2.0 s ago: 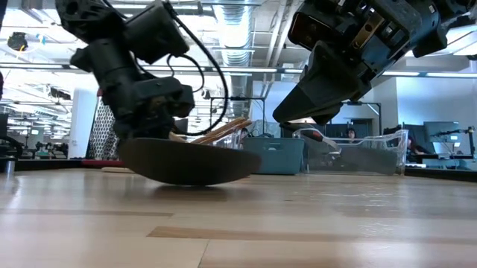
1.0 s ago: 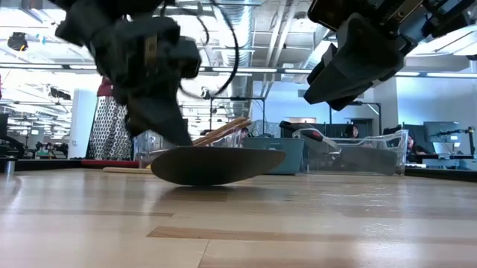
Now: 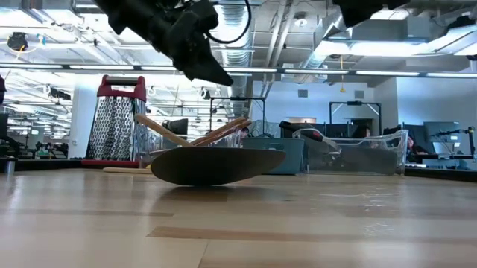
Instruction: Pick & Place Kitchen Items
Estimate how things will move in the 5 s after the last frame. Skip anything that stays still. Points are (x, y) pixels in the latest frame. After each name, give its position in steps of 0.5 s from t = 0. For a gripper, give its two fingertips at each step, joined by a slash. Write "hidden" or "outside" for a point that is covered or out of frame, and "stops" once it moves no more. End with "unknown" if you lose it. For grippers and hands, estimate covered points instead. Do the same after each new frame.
black spatula with metal neck: (215, 165) (215, 165) (215, 165) (215, 165) (215, 165) (215, 165) (215, 165) (215, 165) (211, 165) (214, 162) (230, 155)
long wooden spoon: (179, 172) (179, 172) (179, 172) (179, 172) (179, 172) (179, 172) (179, 172) (179, 172) (187, 172) stops
robot's left gripper: (231, 81)/(231, 81) (245, 79)/(245, 79) (289, 104)/(289, 104) (239, 136)/(239, 136) (205, 159)/(205, 159) (206, 131)/(206, 131) (200, 137)/(200, 137) (202, 140)/(189, 143) (205, 156)/(188, 161) (199, 178)/(184, 182) (190, 185)/(176, 188)
robot's right gripper: (334, 2)/(334, 2) (343, 13)/(343, 13) (346, 11)/(346, 11) (345, 18)/(345, 18) stops

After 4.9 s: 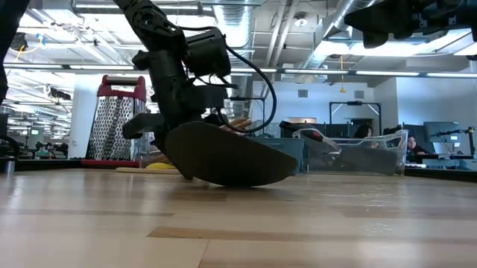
black spatula with metal neck: (226, 156) (248, 151) (262, 130) (259, 101) (249, 63) (239, 26) (239, 8) (247, 8) (248, 9) (262, 18) (268, 20)
robot's left gripper: (192, 184)/(178, 188) (182, 184)/(171, 185) (192, 129)/(189, 128) (201, 95)/(200, 94) (226, 41)/(226, 41) (227, 64)/(227, 63) (218, 25)/(218, 23) (231, 29)/(231, 27) (233, 30)/(233, 27) (247, 40)/(247, 37) (262, 41)/(263, 39)
robot's right gripper: (345, 19)/(345, 19) (345, 19)/(345, 19) (345, 18)/(345, 18) (345, 16)/(345, 16) (345, 16)/(345, 16) (345, 16)/(345, 16) (314, 9)/(314, 9) (267, 22)/(267, 23) (251, 16)/(253, 29) (253, 2)/(254, 18) (253, 9)/(254, 14)

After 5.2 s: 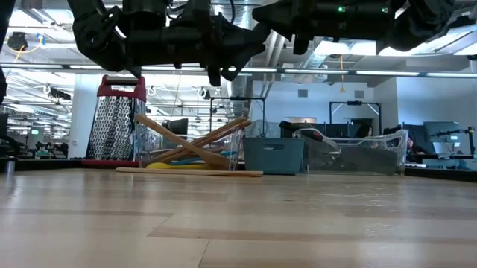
black spatula with metal neck: (269, 20) (268, 27) (267, 33) (295, 37) (337, 50) (352, 72) (350, 94) (346, 113) (340, 129) (342, 131) (345, 137)
robot's left gripper: (262, 41)/(263, 38) (262, 43)/(263, 37) (261, 44)/(263, 36) (245, 22)/(245, 7) (221, 14)/(219, 2) (221, 14)/(219, 2) (222, 14)/(219, 2) (222, 16)/(220, 4) (222, 16)/(220, 5) (223, 22)/(221, 11) (223, 23)/(221, 11)
robot's right gripper: (253, 11)/(253, 12) (253, 12)/(253, 13) (253, 19)/(253, 19) (269, 24)/(269, 24) (333, 38)/(333, 38) (342, 75)/(342, 75) (338, 91)/(338, 91) (332, 115)/(332, 115) (324, 132)/(326, 133) (330, 123)/(335, 125) (332, 132)/(343, 135)

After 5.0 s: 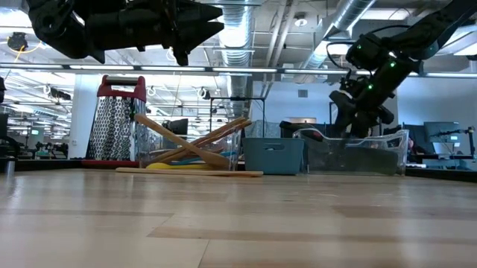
black spatula with metal neck: (345, 137) (353, 144) (358, 148) stops
robot's left gripper: (223, 23)/(221, 11) (223, 23)/(221, 11) (223, 24)/(221, 13) (223, 30)/(221, 19) (217, 58)/(216, 52) (211, 75)/(211, 75) (211, 77)/(211, 77) (211, 78)/(211, 78) (189, 124)/(189, 124) (205, 143)/(205, 143) (205, 167)/(205, 167)
robot's right gripper: (332, 132)/(343, 135) (343, 132)/(356, 135) (345, 110)/(354, 119) (325, 75)/(323, 85) (302, 73)/(302, 74) (254, 136)/(254, 136) (248, 169)/(248, 169) (248, 169)/(248, 169) (252, 129)/(252, 129) (266, 60)/(266, 60) (271, 67)/(271, 67)

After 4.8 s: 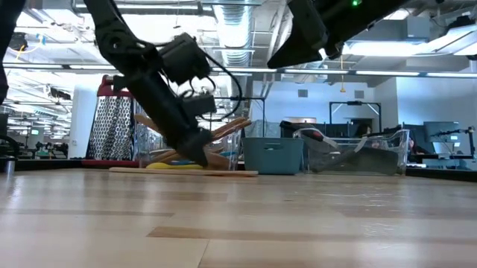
robot's left gripper: (206, 162)/(206, 162) (205, 169)/(205, 169) (203, 172)/(203, 172) (229, 146)/(229, 146) (203, 127)/(203, 127) (177, 106)/(177, 106) (151, 125)/(151, 125) (145, 103)/(146, 103) (146, 107)/(146, 107) (145, 134)/(145, 134) (147, 138)/(147, 138)
robot's right gripper: (270, 65)/(270, 65) (271, 70)/(271, 70) (271, 70)/(271, 70) (272, 94)/(272, 94) (266, 162)/(266, 162) (267, 170)/(267, 170) (270, 185)/(270, 185) stops

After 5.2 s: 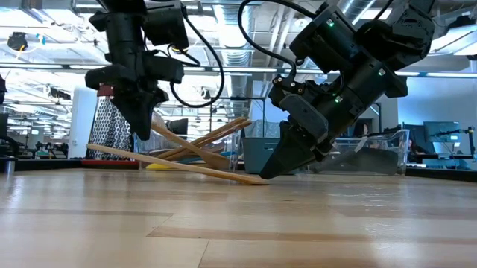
long wooden spoon: (179, 166) (179, 166) (179, 166) (179, 166) (179, 166) (178, 166) (176, 164) (175, 142) (178, 90) (178, 94) (178, 111)
robot's left gripper: (146, 138)/(146, 138) (143, 138)/(142, 138) (144, 139)/(136, 137) (141, 159)/(130, 159) (122, 175)/(110, 176) (120, 175)/(115, 176) (120, 175)/(116, 176) (126, 163)/(124, 163) (151, 106)/(151, 106) (152, 95)/(153, 95) (145, 120)/(146, 120)
robot's right gripper: (270, 188)/(270, 188) (270, 188)/(270, 188) (270, 188)/(270, 188) (270, 188)/(270, 188) (270, 188)/(270, 188) (270, 188)/(270, 188) (268, 182)/(268, 182) (297, 137)/(297, 137) (328, 166)/(328, 166) (325, 176)/(325, 176) (326, 176)/(326, 176)

